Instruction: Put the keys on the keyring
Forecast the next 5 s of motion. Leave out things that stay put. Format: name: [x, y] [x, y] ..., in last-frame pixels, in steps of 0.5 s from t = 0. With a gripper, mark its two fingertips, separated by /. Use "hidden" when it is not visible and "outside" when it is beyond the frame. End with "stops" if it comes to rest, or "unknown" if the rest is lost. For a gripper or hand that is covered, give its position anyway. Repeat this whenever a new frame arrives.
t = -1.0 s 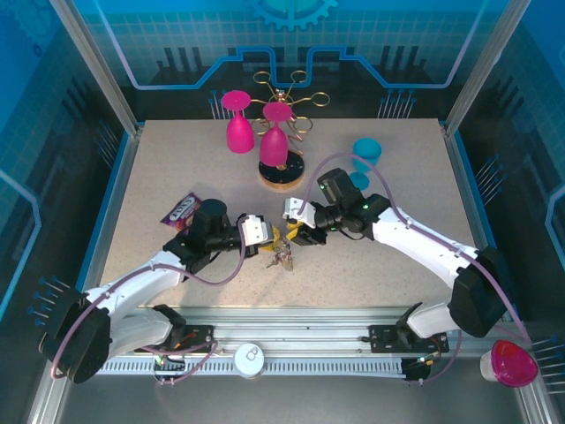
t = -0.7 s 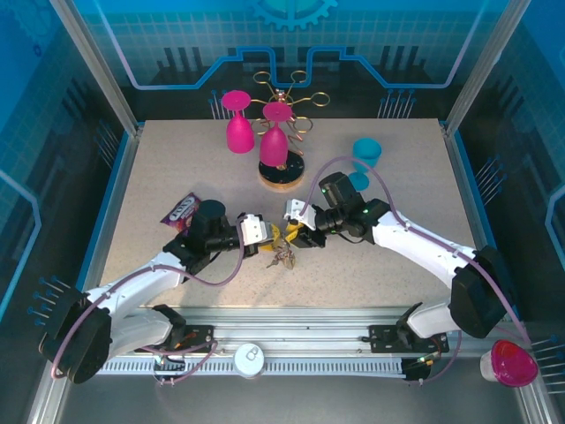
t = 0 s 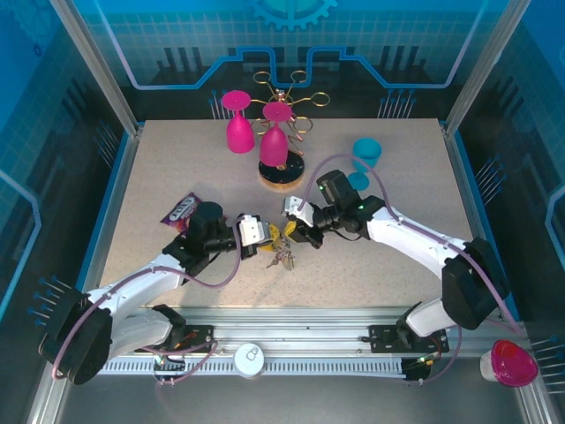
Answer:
robot's right gripper: [286, 234]/[286, 234] [283, 234]/[283, 232] [286, 234]/[287, 226] [283, 231]/[284, 225] [282, 229]/[282, 228] [281, 230]/[281, 229] [285, 233]/[286, 225] [286, 238]/[288, 227] [277, 243]/[279, 233] [280, 240]/[282, 232] [277, 237]/[279, 229]

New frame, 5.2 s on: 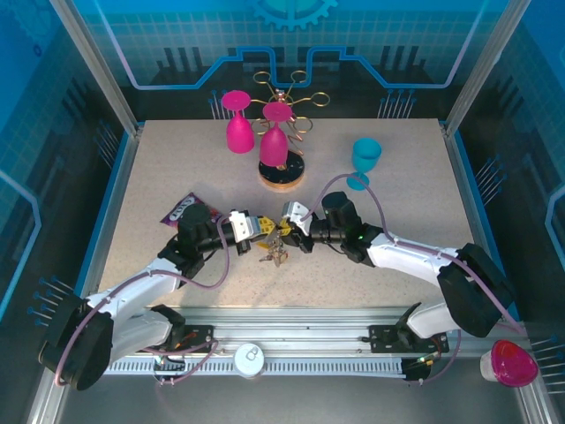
large metal keyring with tagged keys: [274, 241] [276, 242] [280, 240] [285, 235] [269, 230] [247, 237] [263, 251] [277, 254] stops
robot's left gripper: [274, 224]/[274, 225] [274, 226]/[274, 226] [275, 225]/[275, 225] [272, 217]/[276, 235] [220, 178]/[248, 195] [168, 187]/[201, 182] [175, 195]/[206, 188] [177, 200]/[207, 193] [176, 203]/[207, 197] [165, 208]/[198, 203] [177, 203]/[209, 202]
robot's right gripper: [277, 233]/[278, 229] [286, 227]/[286, 226] [290, 223]/[290, 222] [294, 210]/[295, 210] [276, 205]/[276, 205] [248, 216]/[248, 216] [295, 240]/[295, 239] [318, 244]/[318, 242] [337, 244]/[337, 235] [370, 201]/[388, 194] [361, 210]/[377, 204]

